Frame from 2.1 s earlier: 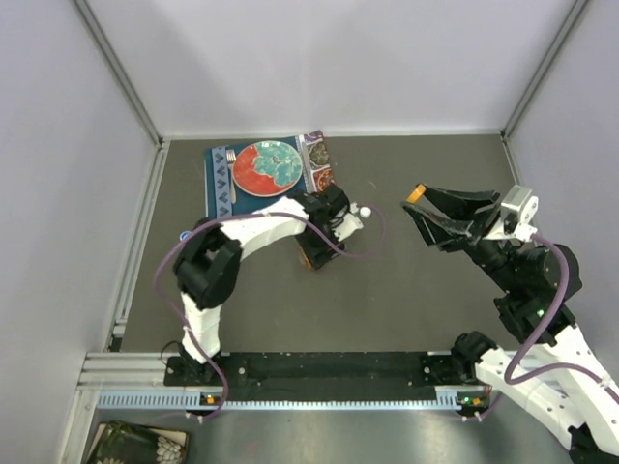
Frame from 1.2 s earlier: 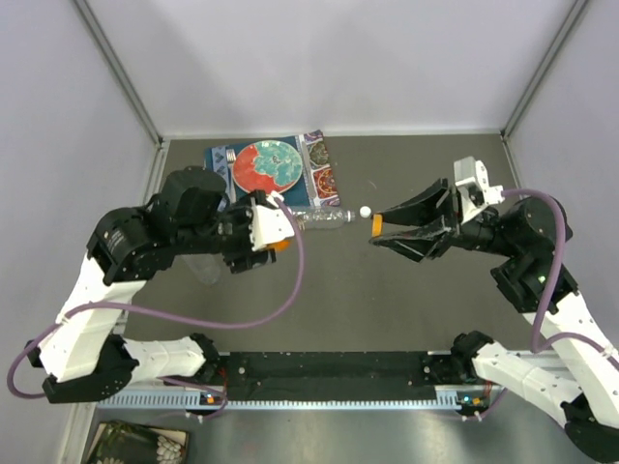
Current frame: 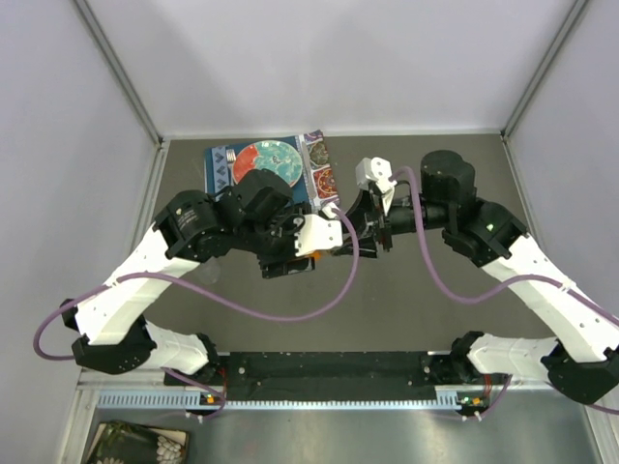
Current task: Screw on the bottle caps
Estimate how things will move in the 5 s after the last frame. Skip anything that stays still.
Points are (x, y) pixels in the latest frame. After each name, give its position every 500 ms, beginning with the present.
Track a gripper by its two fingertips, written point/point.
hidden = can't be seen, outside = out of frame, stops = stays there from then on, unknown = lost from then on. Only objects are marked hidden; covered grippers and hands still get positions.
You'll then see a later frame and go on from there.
orange juice bottle: (310, 245) (307, 242) (302, 241) hidden hidden hidden hidden hidden hidden (300, 186) (307, 182)
robot's left gripper: (296, 237)/(297, 268) (287, 234)/(292, 264) (281, 234)/(285, 265) (275, 223)/(281, 254) (275, 214)/(282, 245) (272, 208)/(279, 239) (270, 195)/(280, 225) (268, 187)/(280, 216) (272, 182)/(291, 208) (294, 189)/(314, 215) (303, 179)/(323, 205)
robot's right gripper: (331, 250)/(330, 235) (325, 245)/(326, 231) (318, 246)/(318, 232) (311, 235)/(312, 223) (309, 226)/(311, 214) (307, 223)/(308, 211) (303, 206)/(306, 197) (301, 194)/(306, 190) (293, 176)/(302, 171) (288, 177)/(298, 168) (289, 172)/(301, 161)

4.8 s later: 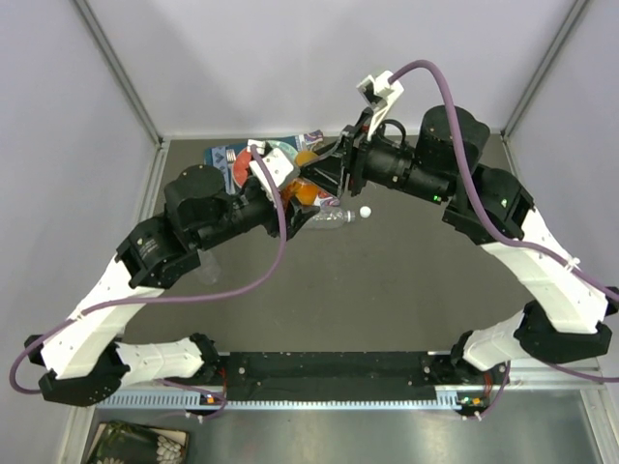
orange juice bottle: (305, 184) (310, 178) (304, 176) (295, 174) (283, 171) (287, 179) (298, 204) (303, 224) stops
orange bottle cap: (307, 160) hidden hidden hidden (284, 151) (285, 156) (295, 178) (298, 195) stops
robot's left gripper: (304, 183)/(323, 209) (302, 172)/(324, 196) (292, 166)/(317, 187) (289, 168)/(313, 189) (288, 169)/(311, 189) (293, 175)/(313, 197) (314, 200)/(323, 228) (326, 222)/(324, 253) stops
robot's right gripper: (291, 172)/(301, 163) (276, 162)/(295, 150) (262, 158)/(289, 144) (255, 164)/(289, 142) (270, 190)/(298, 157) (327, 187)/(352, 149) (344, 197)/(342, 150) (343, 211)/(320, 160) (309, 207)/(285, 165) (309, 212)/(285, 177) (300, 211)/(279, 181)

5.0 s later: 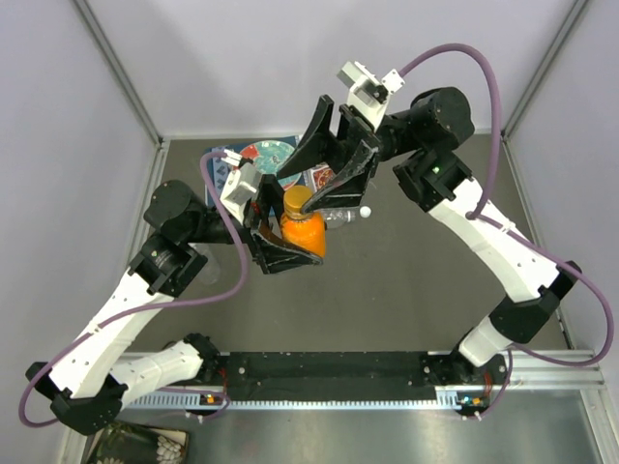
orange juice bottle: (303, 228) (302, 225) (301, 224) (299, 220) (296, 213) (292, 198) (283, 183) (272, 170) (260, 158) (289, 198) (301, 226)
orange bottle cap: (298, 198) (297, 195) (295, 193) (292, 192) (289, 186) (286, 172) (277, 158) (264, 147) (252, 136) (282, 171) (297, 199)
robot's left gripper: (327, 226)/(323, 257) (326, 222)/(323, 252) (325, 222)/(323, 252) (322, 221)/(322, 250) (316, 213)/(320, 241) (303, 195)/(316, 217) (288, 182)/(307, 200) (269, 171)/(292, 185) (259, 157)/(284, 170) (309, 189)/(317, 217) (325, 230)/(319, 261)
robot's right gripper: (301, 211)/(279, 181) (296, 211)/(279, 191) (292, 209)/(280, 194) (288, 206)/(277, 192) (283, 201)/(275, 188) (276, 182)/(274, 169) (265, 166)/(269, 155) (254, 164)/(266, 149) (257, 171)/(274, 149) (308, 192)/(304, 164) (310, 188)/(292, 162)

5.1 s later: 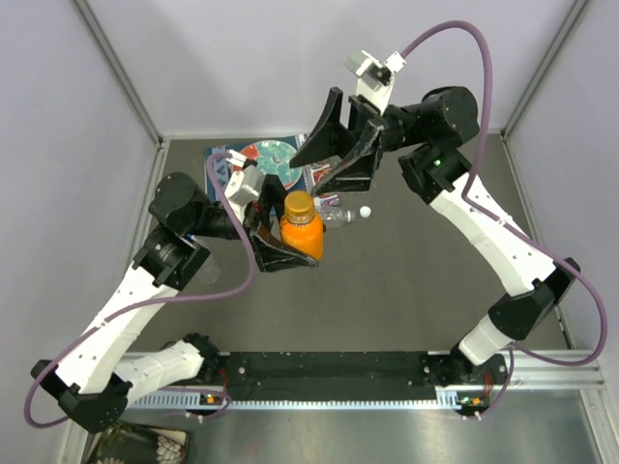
orange juice bottle: (302, 231) (306, 228) (306, 224) (296, 191) (277, 172) (268, 166) (285, 197) (296, 230) (297, 236) (299, 232) (290, 213)
orange bottle cap: (299, 204) (303, 200) (302, 196) (292, 166) (272, 151) (263, 145) (280, 173) (293, 204) (294, 210) (296, 206) (287, 188)
robot's left gripper: (326, 229)/(319, 261) (329, 226)/(323, 256) (328, 221)/(324, 251) (310, 190)/(320, 214) (272, 173)/(294, 187) (266, 158)/(290, 174) (299, 186)/(311, 211) (322, 235)/(313, 266) (322, 234)/(313, 265) (323, 228)/(316, 259) (318, 209)/(319, 238)
robot's right gripper: (311, 194)/(291, 169) (308, 214)/(291, 196) (300, 207)/(289, 194) (286, 176)/(284, 163) (258, 152)/(267, 144) (255, 162)/(276, 146) (305, 187)/(307, 155) (304, 194)/(283, 169) (303, 215)/(282, 195) (300, 219)/(284, 204) (290, 202)/(282, 188)

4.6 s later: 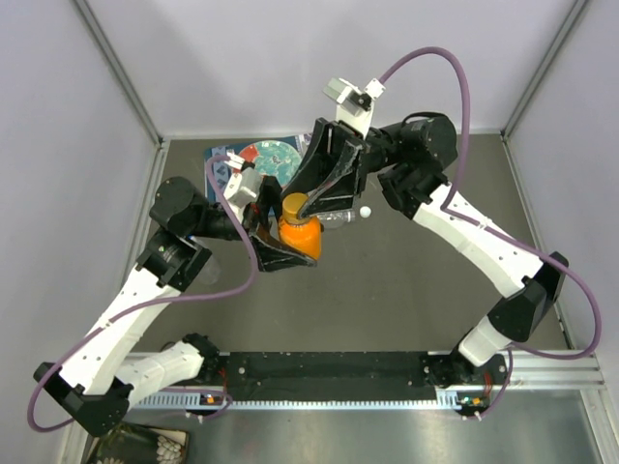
orange juice bottle: (300, 231) (287, 206) (274, 182) (260, 162) (277, 200) (293, 236) (294, 238) (292, 220) (281, 192) (260, 172) (263, 188)
orange bottle cap: (296, 205) (283, 182) (271, 160) (255, 141) (272, 177) (290, 211) (290, 212) (286, 195) (273, 171) (254, 154) (258, 168)
robot's left gripper: (323, 227)/(317, 258) (313, 198)/(319, 226) (283, 177)/(303, 194) (251, 155)/(277, 167) (306, 197)/(313, 224) (317, 237)/(308, 268) (318, 234)/(309, 265) (317, 223)/(314, 254) (293, 187)/(308, 209) (256, 173)/(280, 185) (279, 177)/(298, 197)
robot's right gripper: (297, 217)/(284, 204) (286, 191)/(282, 177) (268, 163)/(275, 153) (250, 159)/(275, 138) (306, 157)/(313, 130) (302, 211)/(283, 186) (294, 228)/(279, 210) (289, 221)/(280, 206) (272, 181)/(276, 169) (247, 162)/(261, 153) (302, 139)/(320, 125)

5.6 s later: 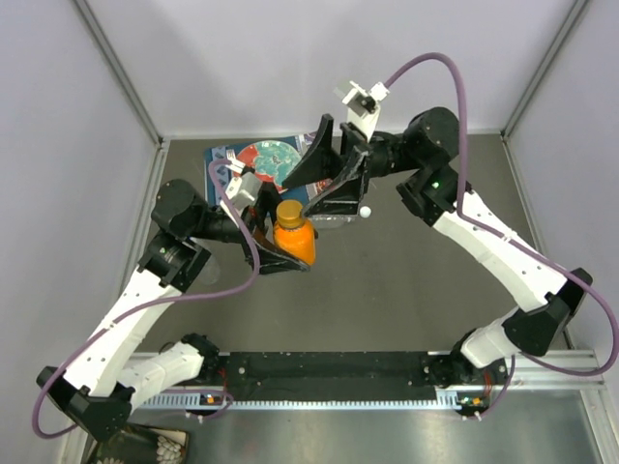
orange juice bottle: (294, 238) (295, 239) (291, 217) (273, 197) (277, 209) (286, 223) (290, 227) (291, 223) (283, 223) (259, 229) (243, 238)
orange bottle cap: (289, 212) (289, 212) (283, 193) (265, 175) (271, 187) (280, 201) (283, 203) (287, 197) (277, 196) (250, 205) hidden
robot's left gripper: (318, 235)/(310, 265) (319, 236)/(311, 265) (313, 216)/(314, 245) (283, 190)/(300, 210) (276, 189)/(294, 208) (307, 223)/(308, 252) (309, 222)/(310, 250) (301, 212)/(307, 239) (238, 215)/(264, 252) (203, 201)/(240, 229) (190, 194)/(230, 215)
robot's right gripper: (301, 214)/(284, 189) (290, 226)/(279, 212) (283, 209)/(278, 195) (262, 181)/(266, 170) (283, 177)/(303, 149) (292, 221)/(284, 186) (274, 229)/(268, 208) (268, 214)/(267, 198) (278, 201)/(281, 187) (235, 228)/(240, 218) (219, 228)/(225, 217)

